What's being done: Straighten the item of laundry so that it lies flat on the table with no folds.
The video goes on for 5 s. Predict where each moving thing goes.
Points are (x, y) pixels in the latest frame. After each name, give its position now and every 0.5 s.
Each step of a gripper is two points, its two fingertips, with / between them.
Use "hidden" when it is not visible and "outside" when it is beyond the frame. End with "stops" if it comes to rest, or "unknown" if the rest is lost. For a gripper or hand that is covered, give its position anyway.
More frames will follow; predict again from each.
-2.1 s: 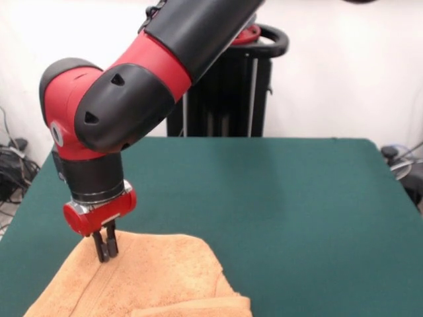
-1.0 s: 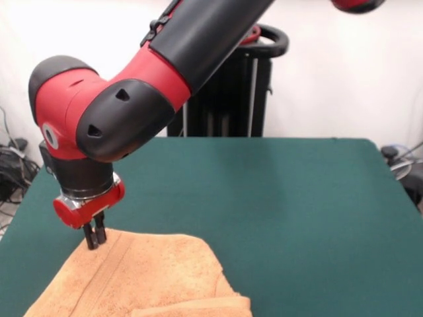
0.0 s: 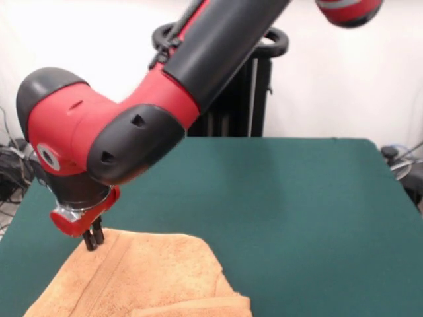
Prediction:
orange towel: (129, 300) (129, 300) (129, 300) (129, 300) (128, 298) (123, 277) (121, 254) stops
gripper: (97, 244)/(97, 244) (97, 244)/(97, 244) (97, 244)/(97, 244) (98, 242)/(98, 242) (100, 239)/(100, 239) (113, 217)/(113, 217) (121, 193)/(121, 193) (122, 164)/(122, 164) (122, 131)/(122, 131) (126, 129)/(126, 129) (127, 155)/(127, 155)

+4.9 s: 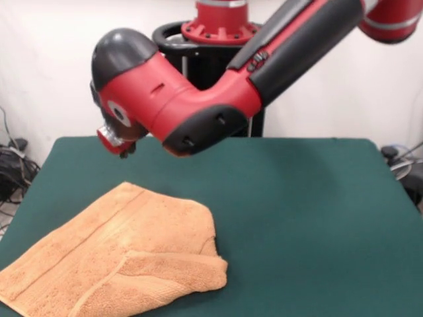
gripper: (129, 151)/(129, 151) (119, 175)/(119, 175) (122, 199)/(122, 199) (122, 219)/(122, 219) (122, 218)/(122, 218) (123, 217)/(123, 217) (123, 217)/(123, 217) (123, 217)/(123, 217) (123, 217)/(123, 217) (123, 217)/(123, 217) (129, 214)/(129, 214)

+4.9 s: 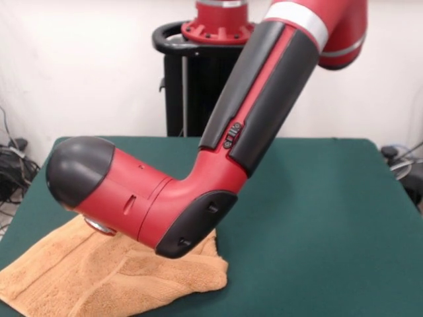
orange towel: (121, 254) (124, 249) (126, 248) (126, 248) (126, 248) (126, 248) (125, 250) stops
gripper: (127, 215)/(127, 215) (141, 206)/(141, 206) (151, 190)/(151, 190) (154, 174)/(154, 174) (153, 173)/(153, 173) (130, 191)/(130, 191) (115, 208)/(115, 208) (115, 212)/(115, 212) (120, 209)/(120, 209) (141, 197)/(141, 197) (158, 194)/(158, 194)

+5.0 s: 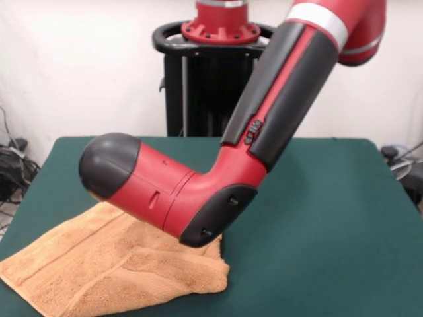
gripper: (158, 194)/(158, 194) (156, 198)/(156, 198) (140, 217)/(140, 217) (140, 225)/(140, 225) (158, 214)/(158, 214) (158, 215)/(158, 215) (161, 214)/(161, 214) (178, 204)/(178, 204) (193, 180)/(193, 180) (187, 161)/(187, 161) (177, 166)/(177, 166)

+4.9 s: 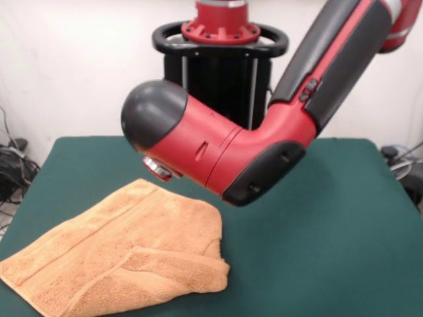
gripper: (180, 163)/(180, 163) (163, 180)/(163, 180) (139, 198)/(139, 198) (129, 219)/(129, 219) (136, 234)/(136, 234) (134, 240)/(134, 240) (135, 239)/(135, 239) (140, 233)/(140, 233) (147, 226)/(147, 226) (158, 209)/(158, 209) (159, 185)/(159, 185)

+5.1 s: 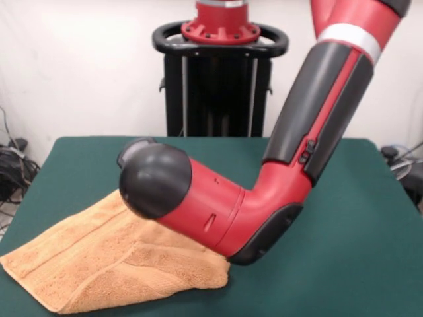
gripper: (158, 183)/(158, 183) (155, 175)/(155, 175) (146, 175)/(146, 175) (124, 211)/(124, 211) (115, 241)/(115, 241) (132, 217)/(132, 217) (149, 201)/(149, 201) (155, 208)/(155, 208) (155, 209)/(155, 209) (142, 228)/(142, 228) (125, 280)/(125, 280)

